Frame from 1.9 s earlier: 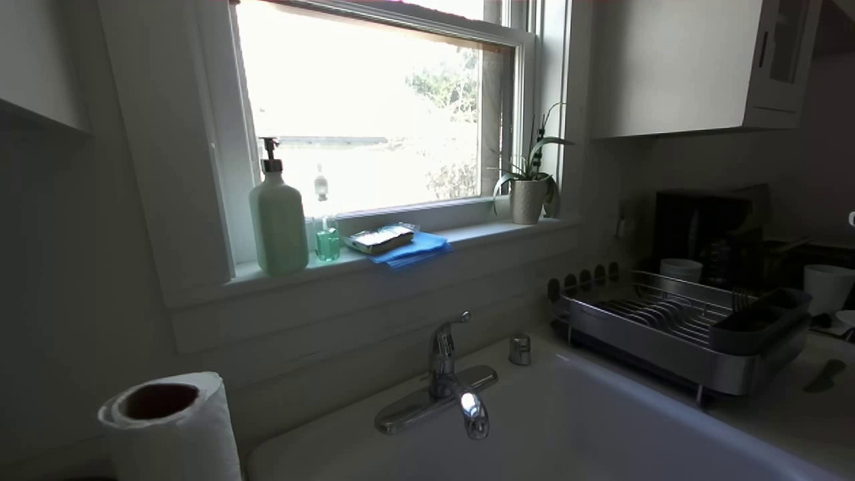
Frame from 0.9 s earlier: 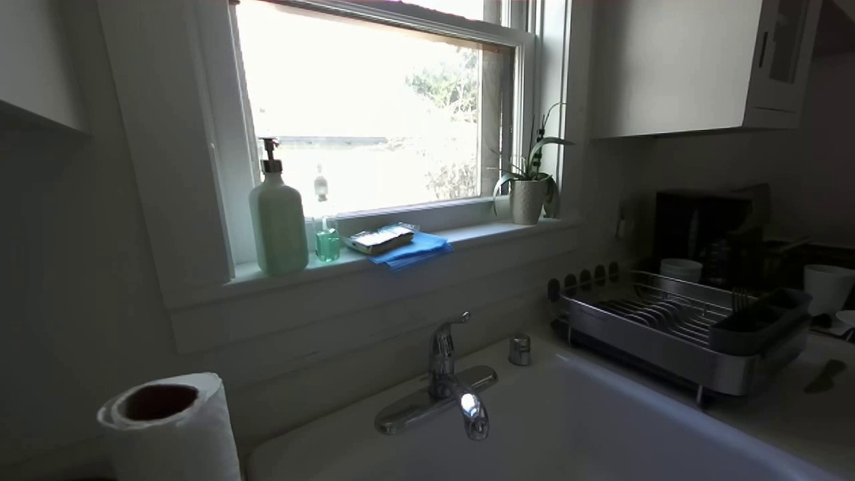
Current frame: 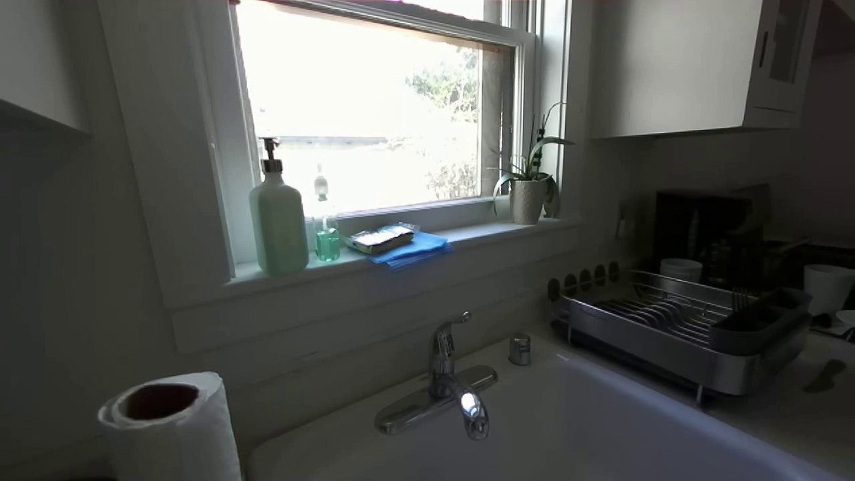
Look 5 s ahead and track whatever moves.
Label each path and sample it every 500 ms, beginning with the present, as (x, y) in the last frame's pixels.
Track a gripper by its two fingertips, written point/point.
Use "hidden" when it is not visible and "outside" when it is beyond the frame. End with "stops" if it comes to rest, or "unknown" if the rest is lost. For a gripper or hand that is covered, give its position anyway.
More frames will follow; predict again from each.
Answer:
gripper: outside outside/(851, 373) outside/(822, 364) outside/(818, 375) outside/(815, 375) outside/(814, 376) outside/(819, 383) outside/(812, 379) (853, 367)/(811, 374) stops

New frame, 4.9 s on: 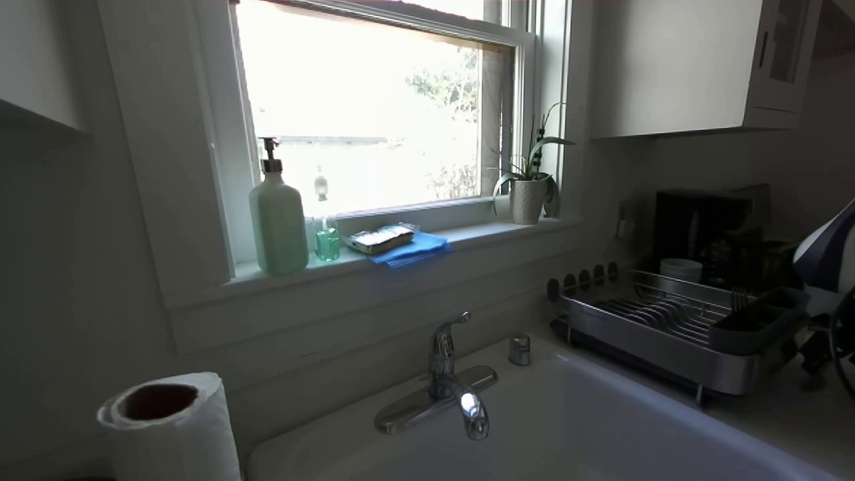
gripper: outside/(810, 371) (849, 370)/(804, 377) (844, 373)/(803, 380) (839, 377)/(822, 380) (839, 384)/(839, 384) (847, 389)/(847, 389) outside outside outside/(829, 366) outside/(835, 383) outside/(847, 390)

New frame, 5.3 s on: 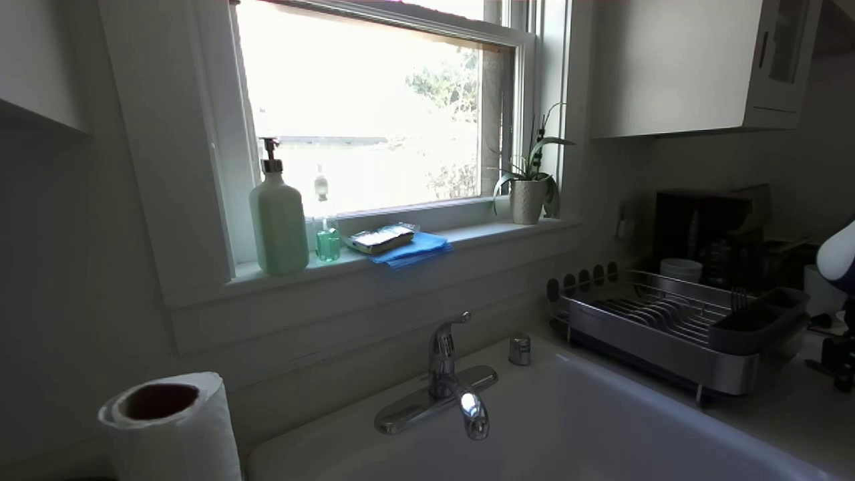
dark-handled knife: (832, 373) (830, 373) (841, 365) (850, 350) (844, 339) (841, 335) (842, 334) (843, 330) hidden (835, 287) (818, 285)
gripper: outside/(844, 389) outside/(848, 384) outside outside outside outside outside outside outside (854, 297)/(846, 296) (846, 286)/(837, 283)

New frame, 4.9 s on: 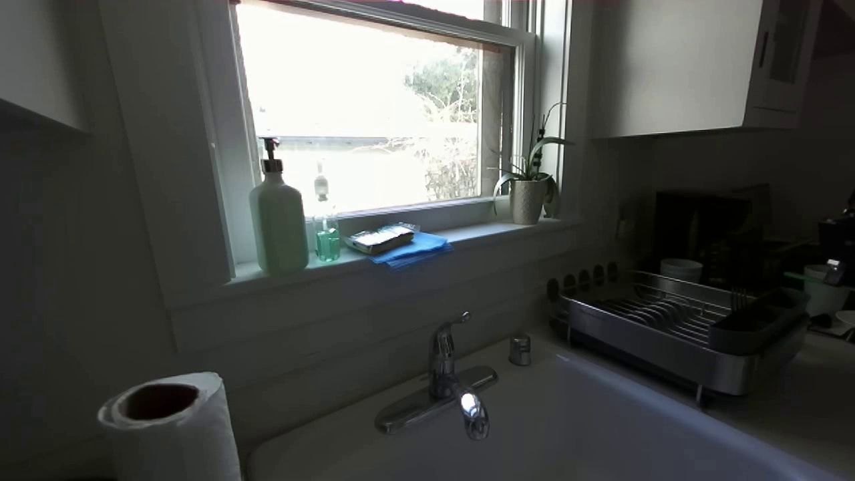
dark-handled knife: (819, 282) (816, 292) (809, 297) (802, 299) (798, 299) (792, 300) (783, 304) (776, 308) (770, 312) (764, 315) (762, 317)
gripper: (843, 287)/(835, 285) (842, 292)/(833, 289) (820, 297)/(811, 294) (813, 301)/(803, 298) (810, 302)/(800, 299) (806, 300)/(796, 296) (801, 299)/(782, 293) (799, 299)/(750, 281) (805, 297)/(746, 275) (795, 293)/(740, 272) (780, 287)/(730, 267)

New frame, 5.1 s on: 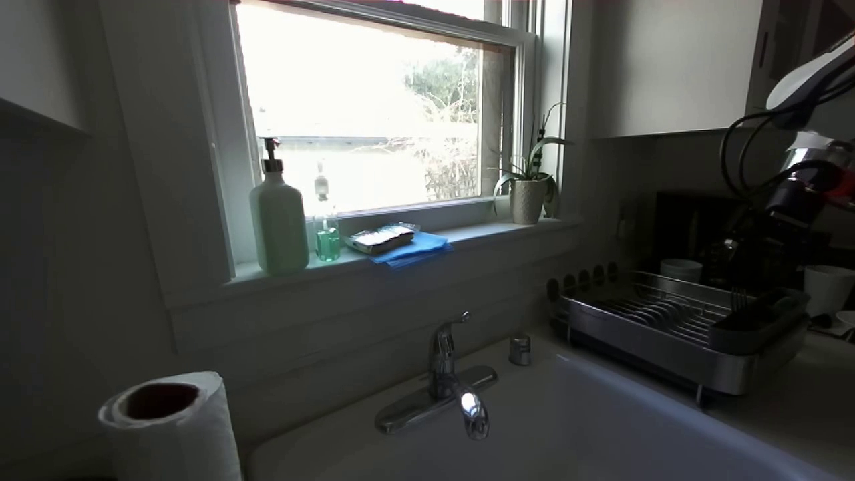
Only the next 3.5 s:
gripper: (781, 281)/(731, 263) (805, 259)/(754, 245) (816, 235)/(763, 224) (829, 202)/(772, 194) (848, 175)/(785, 168) outside/(809, 164) outside/(827, 147) outside/(836, 146)

